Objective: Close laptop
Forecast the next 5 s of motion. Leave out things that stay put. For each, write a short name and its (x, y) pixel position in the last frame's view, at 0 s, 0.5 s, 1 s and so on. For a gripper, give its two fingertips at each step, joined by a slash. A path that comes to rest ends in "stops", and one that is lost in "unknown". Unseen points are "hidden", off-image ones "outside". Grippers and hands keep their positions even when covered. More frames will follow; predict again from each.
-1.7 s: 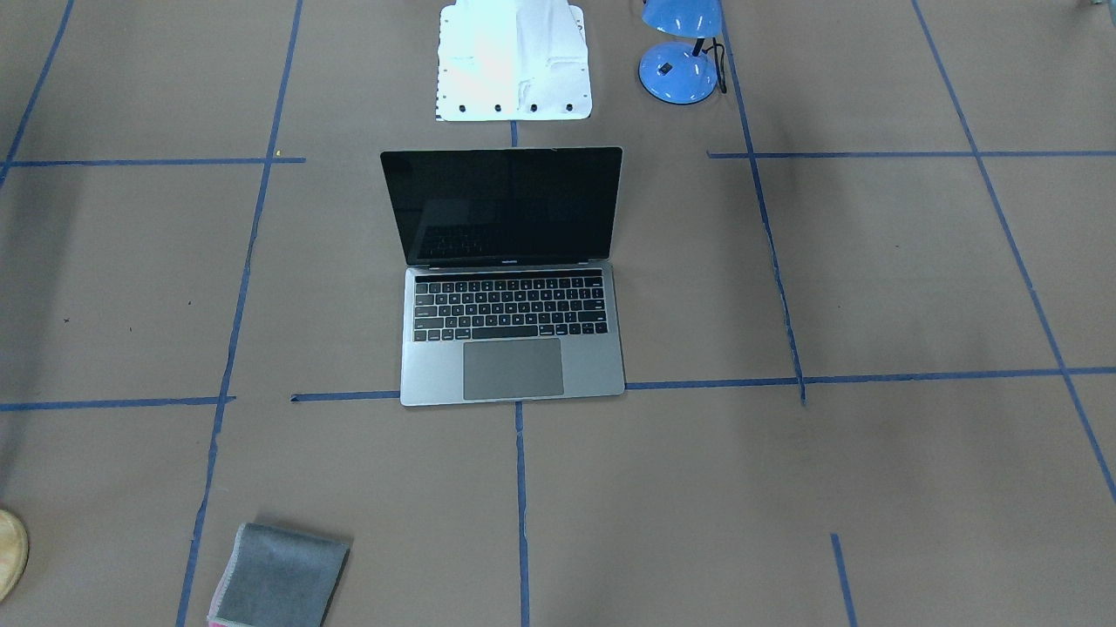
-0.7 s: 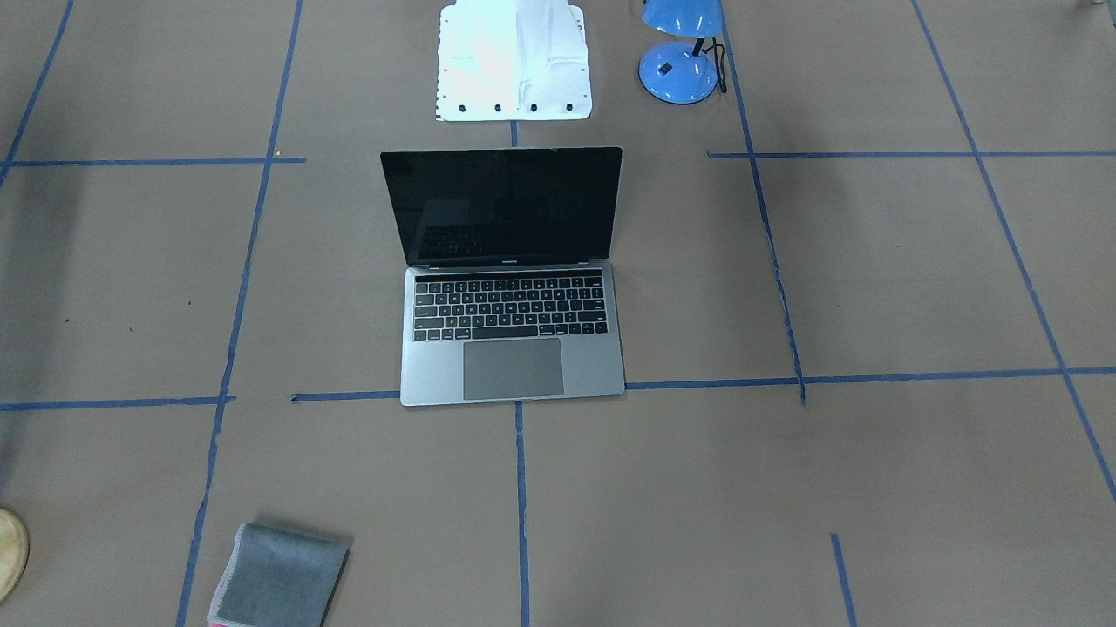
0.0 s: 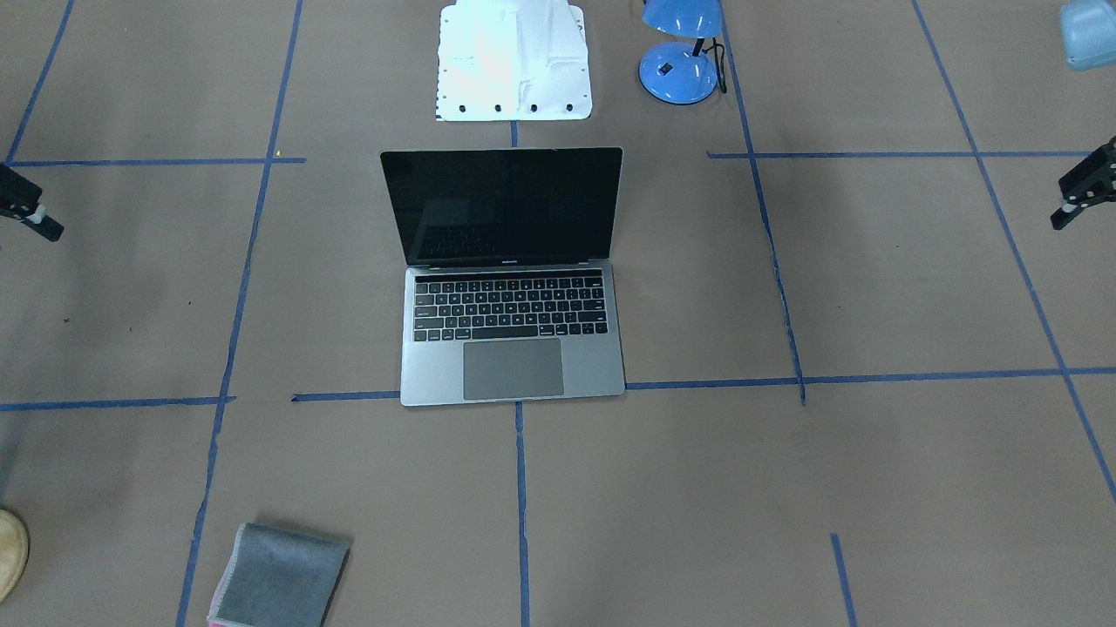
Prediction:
silver laptop: (507, 277) (507, 277) (507, 277) (507, 277) (507, 277) (507, 277) (507, 277) (507, 284) (507, 290) (508, 301) (510, 317)
robot's left gripper: outside/(1057, 227) (948, 245)/(891, 218) (810, 215)/(764, 185) (705, 192)/(666, 161) (614, 172)/(611, 169) (590, 160)/(590, 160) (588, 159)/(588, 158) (595, 172)/(594, 172) (604, 198)/(603, 198) (606, 234)/(606, 234) (601, 273)/(601, 273)
robot's right gripper: (53, 237)/outside (197, 187)/(144, 210) (315, 157)/(269, 182) (374, 143)/(352, 156) (400, 137)/(400, 138) (419, 139)/(419, 139) (416, 159)/(416, 159) (406, 176)/(405, 177) (399, 189)/(399, 189) (398, 211)/(398, 211) (399, 272)/(399, 272)

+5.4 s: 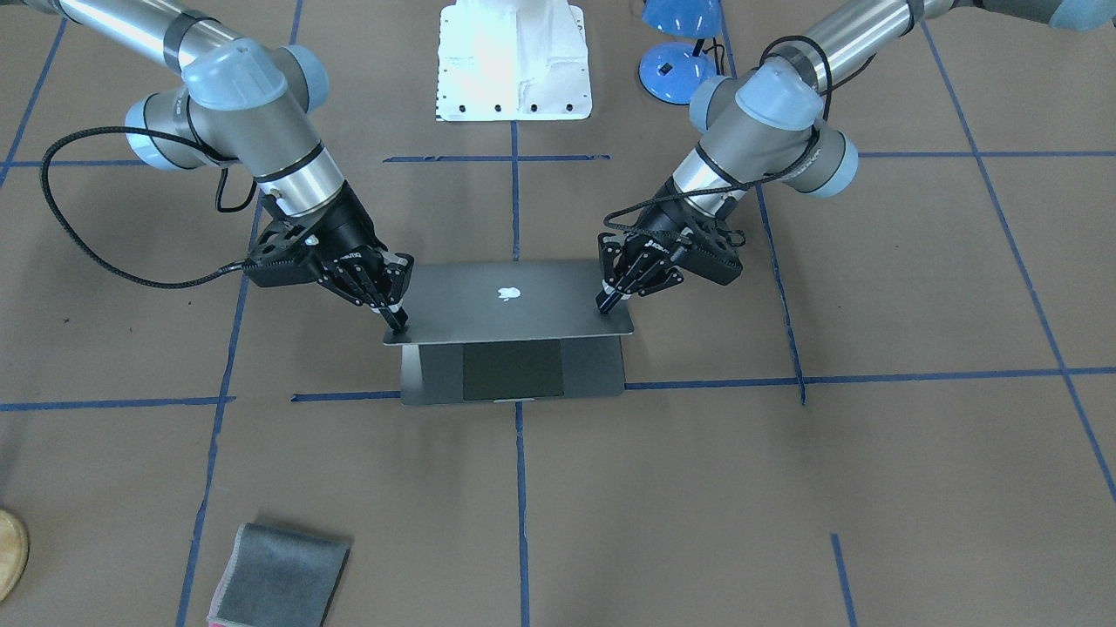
robot's left gripper: (598, 311)/(598, 311) (604, 349)/(603, 349) (632, 352)/(615, 349) (768, 328)/(705, 325) (967, 302)/(893, 290) outside/(1075, 239) outside outside outside stops
robot's right gripper: (402, 326)/(402, 326) (405, 359)/(405, 359) (404, 351)/(384, 350) (320, 348)/(255, 347) (102, 328)/(16, 336) outside outside stops

